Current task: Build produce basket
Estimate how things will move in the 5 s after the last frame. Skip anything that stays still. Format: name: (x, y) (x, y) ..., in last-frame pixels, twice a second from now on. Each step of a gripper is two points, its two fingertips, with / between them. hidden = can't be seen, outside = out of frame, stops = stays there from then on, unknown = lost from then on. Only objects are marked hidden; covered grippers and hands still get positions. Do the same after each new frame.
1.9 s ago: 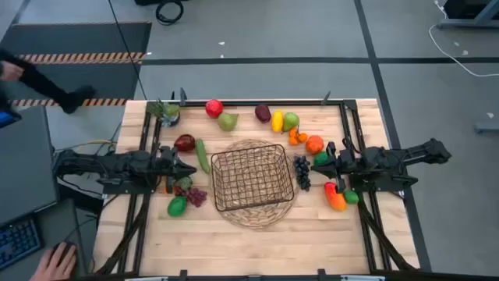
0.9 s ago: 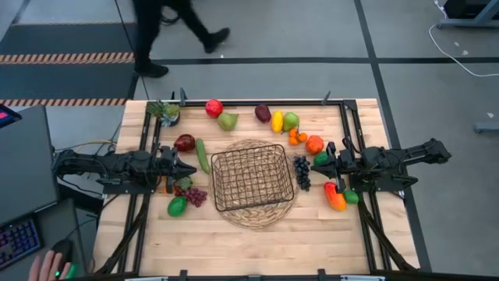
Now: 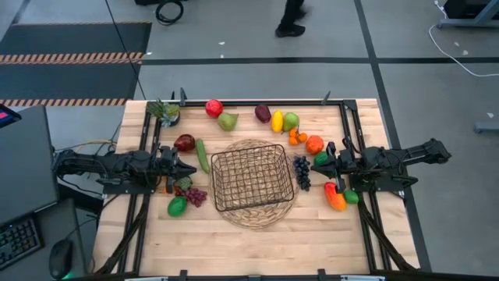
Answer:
dark blue grape bunch: (302, 172) (302, 172) (302, 172) (302, 172) (302, 172) (301, 171) (301, 170) (300, 171) (294, 176) (285, 173) (275, 170)
robot's left gripper: (197, 170)/(197, 171) (197, 170)/(197, 171) (196, 159)/(196, 161) (194, 149)/(195, 150) (192, 142)/(195, 150) (198, 145)/(202, 156) stops
robot's right gripper: (311, 168)/(311, 167) (311, 168)/(311, 167) (311, 166)/(311, 165) (311, 159)/(311, 159) (310, 167)/(311, 160) (303, 177)/(307, 168) (299, 179)/(302, 172) (299, 179)/(299, 177) (300, 170)/(300, 168) (287, 162)/(287, 160) (275, 171)/(275, 168)

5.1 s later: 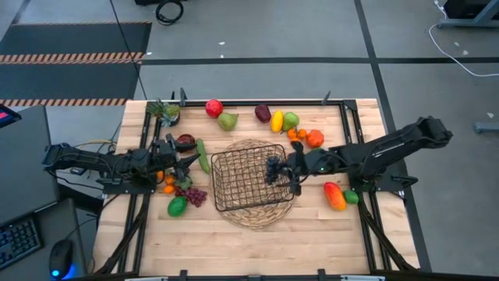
dark blue grape bunch: (273, 169) (264, 183) stops
red grape bunch: (192, 195) (192, 195) (192, 195) (192, 196) (191, 197) (191, 197) (195, 182) (228, 170) (239, 183) stops
green lime: (177, 206) (177, 206) (177, 206) (179, 208) (181, 211) (183, 213) (196, 223) (209, 223) stops
robot's left gripper: (198, 145)/(201, 154) (199, 147)/(202, 157) (198, 155)/(201, 164) (201, 187)/(200, 197) (199, 187)/(198, 198) (196, 191)/(196, 194) (202, 171)/(203, 171) (231, 162)/(231, 162) (233, 158)/(235, 170) (214, 199)/(212, 215) (206, 212)/(206, 231)
robot's right gripper: (274, 171)/(274, 167) (265, 168)/(268, 155) (262, 164)/(265, 150) (266, 175)/(267, 160) (269, 183)/(268, 168) (269, 183)/(268, 169) (270, 181)/(269, 168) (280, 185)/(279, 172) (281, 187)/(280, 175) (277, 199)/(276, 182) (277, 204)/(275, 185)

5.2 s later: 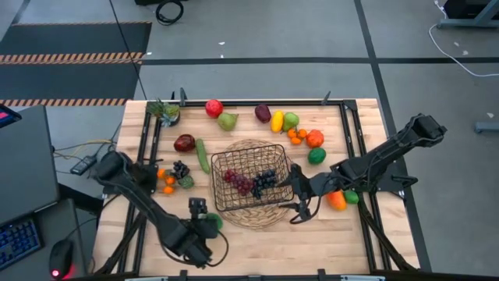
robot's left gripper: (207, 211)/(207, 229) (210, 219)/(210, 237) (210, 216)/(210, 233) (209, 216)/(208, 231) (207, 212)/(207, 228) (216, 192)/(217, 209) (234, 162)/(237, 178) (235, 164)/(238, 179) (238, 167)/(242, 184) (240, 167)/(241, 184) (243, 165)/(245, 182)
robot's right gripper: (279, 207)/(276, 188) (280, 209)/(277, 191) (281, 209)/(278, 191) (281, 209)/(279, 190) (282, 208)/(279, 190) (281, 206)/(279, 188) (286, 195)/(286, 178) (307, 174)/(312, 159) (298, 177)/(304, 163) (285, 189)/(288, 174) (285, 189)/(288, 174)

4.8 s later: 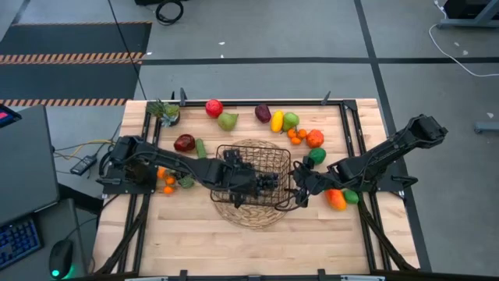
red-orange mango: (334, 196) (334, 196) (334, 196) (334, 196) (334, 196) (334, 196) (333, 196) (328, 196) (322, 194) (306, 156) (278, 160)
robot's left gripper: (243, 164)/(246, 181) (244, 170)/(243, 190) (241, 164)/(244, 185) (238, 163)/(242, 184) (235, 154)/(240, 174) (244, 155)/(249, 176) (248, 160)/(253, 180) (249, 137)/(256, 158) (247, 142)/(253, 163) (245, 145)/(251, 165) (243, 147)/(250, 166)
robot's right gripper: (285, 189)/(288, 174) (285, 190)/(288, 175) (286, 192)/(289, 177) (293, 188)/(297, 174) (316, 173)/(325, 162) (328, 191)/(337, 181) (328, 200)/(338, 190) (325, 202)/(335, 193) (316, 195)/(322, 186) (301, 160)/(307, 148) (273, 167)/(279, 154)

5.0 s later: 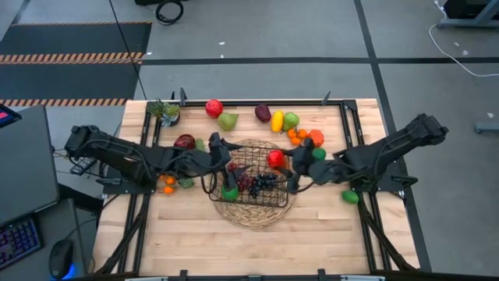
dark green lime: (317, 156) (317, 156) (317, 156) hidden hidden hidden hidden (313, 158) (303, 148) (279, 152) (272, 167)
red-orange mango: (278, 160) (257, 165) (252, 166) stops
robot's right gripper: (273, 167)/(279, 154) (262, 169)/(270, 153) (266, 165)/(276, 146) (296, 140)/(311, 128) (310, 148)/(327, 142) (310, 155)/(326, 151) (308, 160)/(323, 155) (302, 164)/(316, 158) (293, 149)/(306, 141) (271, 150)/(282, 137) (261, 168)/(270, 152)

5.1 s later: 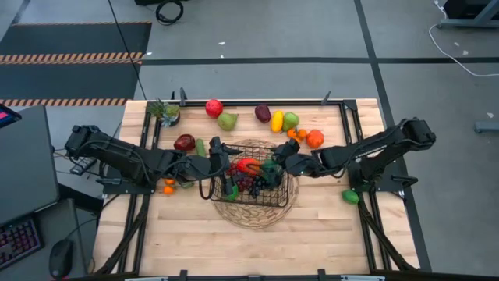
orange-red pomegranate: (315, 138) (315, 138) (314, 140) (316, 141) (323, 148) (332, 156) stops
robot's right gripper: (260, 166)/(271, 150) (281, 134)/(297, 121) (293, 127)/(308, 118) (292, 133)/(306, 126) (289, 138)/(302, 130) (289, 140)/(301, 132) (290, 135)/(302, 127) (283, 124)/(294, 113) (269, 158)/(276, 144) (263, 170)/(268, 155) (262, 172)/(268, 155)

